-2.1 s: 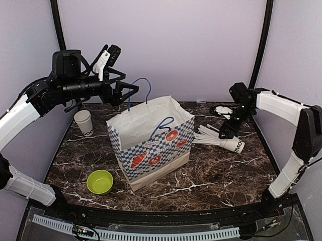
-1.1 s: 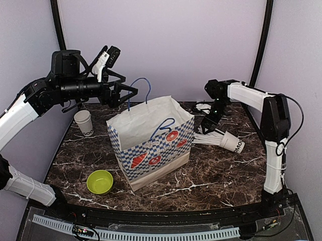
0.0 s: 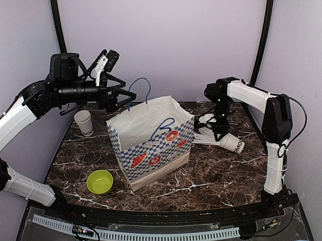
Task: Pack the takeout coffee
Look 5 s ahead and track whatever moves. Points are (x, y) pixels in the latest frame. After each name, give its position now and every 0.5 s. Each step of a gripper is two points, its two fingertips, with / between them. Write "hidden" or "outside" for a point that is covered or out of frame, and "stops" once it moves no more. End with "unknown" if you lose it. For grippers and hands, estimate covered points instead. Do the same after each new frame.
white paper cup for straws: (232, 143) (232, 143) (233, 143) (234, 144) (235, 144) (234, 144) (232, 145) (235, 145) (238, 147) (237, 145) (236, 145)
long white wrapped straw: (218, 138) (218, 138) (218, 138) (220, 138) (221, 137) (221, 137) (220, 136) (224, 133) (231, 129) stops
robot's left gripper: (125, 84)/(135, 97) (126, 89)/(135, 102) (124, 91)/(133, 104) (124, 92)/(134, 106) (124, 92)/(133, 106) (124, 93)/(134, 106) (124, 93)/(134, 107) (125, 93)/(134, 107) (124, 85)/(132, 98) (124, 85)/(132, 97) (122, 85)/(130, 97)
robot's right gripper: (217, 141)/(214, 131) (222, 144)/(219, 137) (225, 147)/(223, 141) (224, 145)/(223, 143) (224, 144)/(224, 144) (223, 144)/(223, 144) (222, 143)/(222, 143) (226, 139)/(226, 139) (230, 139)/(230, 139) (231, 144)/(231, 144) (230, 138)/(230, 138)

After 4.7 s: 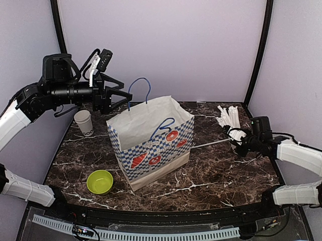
thin white wrapped straw: (210, 144) (211, 142) (211, 141) (211, 141) (210, 143) (210, 143) (209, 143) (209, 142) (207, 124) (206, 91) (182, 100)
robot's left gripper: (123, 85)/(131, 97) (122, 86)/(129, 97) (120, 87)/(128, 99) (121, 90)/(128, 102) (119, 91)/(126, 103) (113, 94)/(121, 106) (112, 98)/(120, 110) (114, 99)/(122, 112) (113, 99)/(121, 112) (111, 96)/(120, 109) (105, 90)/(116, 102)
robot's right gripper: (231, 141)/(231, 141) (228, 138)/(229, 138) (229, 142)/(231, 138) (230, 141)/(233, 135) (231, 143)/(234, 135) (214, 150)/(214, 139) (214, 148)/(213, 138) (212, 141)/(212, 140) (209, 126)/(209, 126) (220, 86)/(220, 86) (202, 97)/(202, 97)

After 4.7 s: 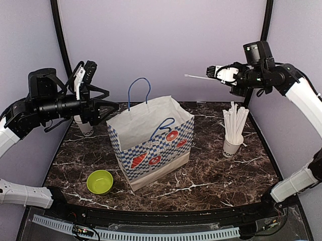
thin white wrapped straw: (206, 78) (169, 112) hidden hidden hidden hidden hidden hidden hidden hidden hidden
long white wrapped straw: (233, 128) (233, 128) (233, 128) (233, 128) (233, 128) (233, 128) (233, 128) (233, 128) (233, 128) (234, 119) (233, 94)
robot's left gripper: (109, 93)/(118, 106) (102, 88)/(113, 100) (101, 93)/(113, 105) (103, 90)/(114, 103) (106, 90)/(117, 103) (106, 90)/(117, 102) (107, 91)/(118, 104) (107, 92)/(119, 104) (108, 94)/(119, 106) (108, 94)/(119, 106) (113, 94)/(124, 106)
robot's right gripper: (222, 82)/(222, 82) (189, 104)/(189, 104) (162, 119)/(155, 104) (215, 84)/(217, 71) (246, 106)/(250, 102) (236, 98)/(241, 95) (228, 98)/(232, 95) (228, 101)/(231, 99) (228, 104)/(229, 103) (230, 98)/(230, 98) (238, 61)/(238, 61)

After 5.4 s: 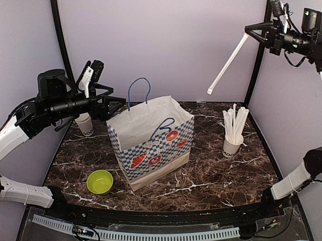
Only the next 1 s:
long white wrapped straw: (228, 63) (185, 67) (158, 118)
robot's left gripper: (113, 90)/(125, 101) (105, 85)/(118, 96) (98, 85)/(111, 96)
robot's right gripper: (244, 30)/(244, 30) (204, 34)/(204, 34) (157, 80)/(157, 79)

